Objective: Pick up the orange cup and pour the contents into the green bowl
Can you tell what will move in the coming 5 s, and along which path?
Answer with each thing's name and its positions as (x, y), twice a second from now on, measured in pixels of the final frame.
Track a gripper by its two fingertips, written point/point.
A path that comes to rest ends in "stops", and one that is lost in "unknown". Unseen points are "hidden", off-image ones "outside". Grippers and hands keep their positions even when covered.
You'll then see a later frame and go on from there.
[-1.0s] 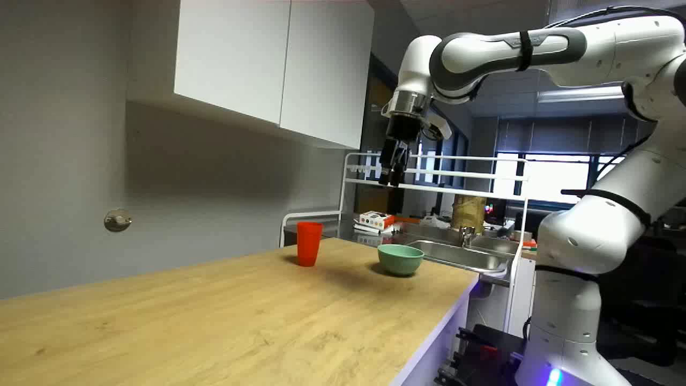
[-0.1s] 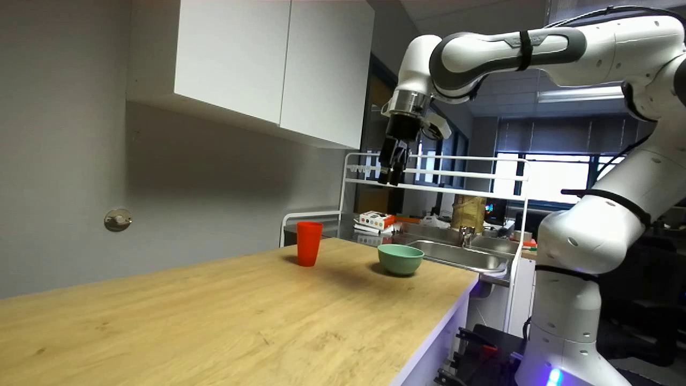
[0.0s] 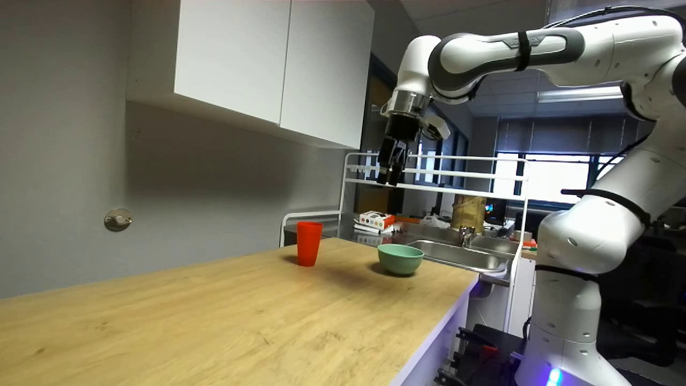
orange cup: (309, 243) (309, 243) (309, 243) (309, 243) (309, 243) (309, 243) (309, 243) (309, 243) (308, 244) (303, 240) (299, 221)
gripper: (391, 184)/(381, 183) (366, 186)/(354, 185) (335, 187)/(320, 186) (314, 192)/(296, 191) (313, 207)/(291, 208) (308, 212)/(285, 212) (307, 219)/(284, 219) (308, 224)/(285, 224) (302, 232)/(291, 232) (296, 231)/(294, 231) (292, 207)/(291, 207)

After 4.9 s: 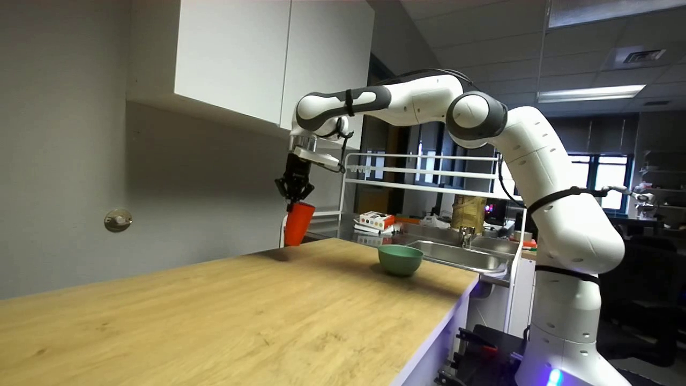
orange cup: (298, 223) (307, 211) (327, 220) (349, 228) (352, 224) (356, 221) (359, 220) (362, 219) (366, 215) (369, 212) (370, 210)
gripper: (292, 211)/(291, 211) (303, 196)/(302, 195) (326, 209)/(325, 208) (352, 214)/(351, 213) (365, 207)/(364, 206) (366, 207)/(366, 206) (367, 211)/(367, 209) (371, 211)/(371, 210) (375, 207)/(375, 206) stops

